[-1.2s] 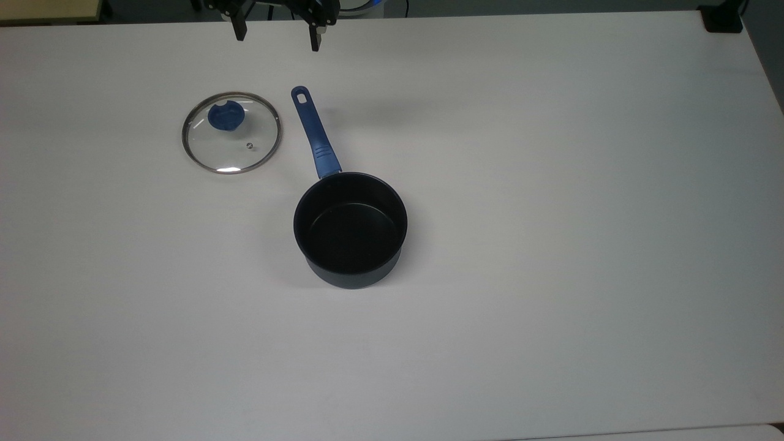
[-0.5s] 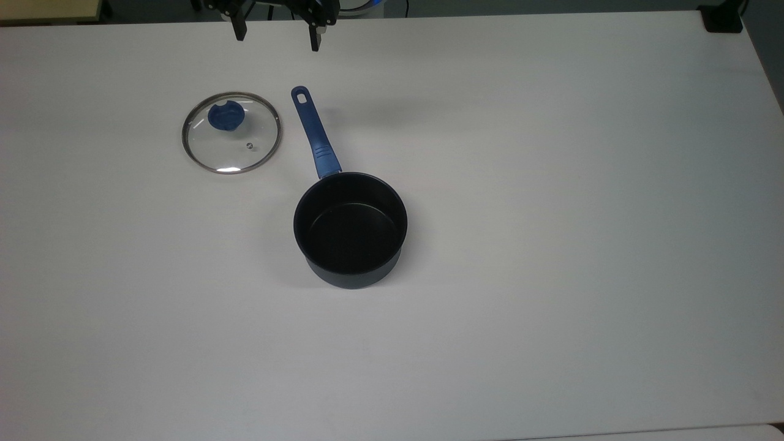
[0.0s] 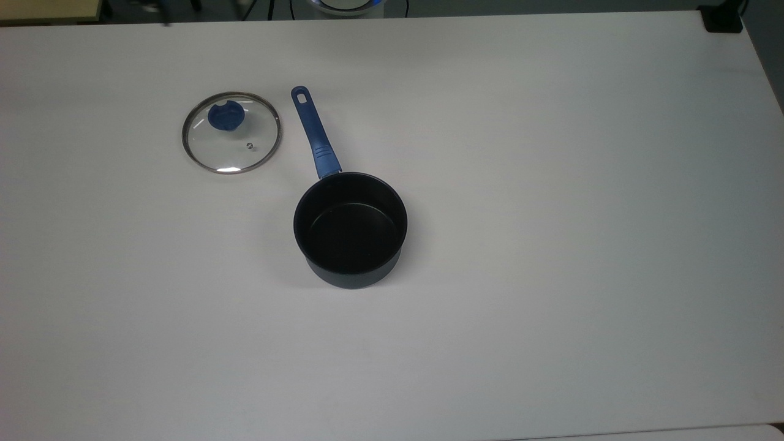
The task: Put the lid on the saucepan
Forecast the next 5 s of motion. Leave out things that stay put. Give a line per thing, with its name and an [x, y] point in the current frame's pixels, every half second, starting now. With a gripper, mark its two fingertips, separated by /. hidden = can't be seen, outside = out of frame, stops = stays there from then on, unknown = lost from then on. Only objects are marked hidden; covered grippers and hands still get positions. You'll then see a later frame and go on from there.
glass lid with blue knob: [232, 131] [232, 131] [232, 132] [233, 135] [270, 163] [318, 196] [345, 215] [351, 219] stops
gripper: [170, 25]/[235, 19] [170, 93]/[223, 88] [197, 112]/[247, 107] [216, 122]/[250, 119] [176, 99]/[218, 97] [296, 175]/[339, 173] [327, 197]/[367, 196] [335, 201]/[375, 202] [321, 200]/[380, 201] [249, 71]/[316, 77] [235, 3]/[303, 8]

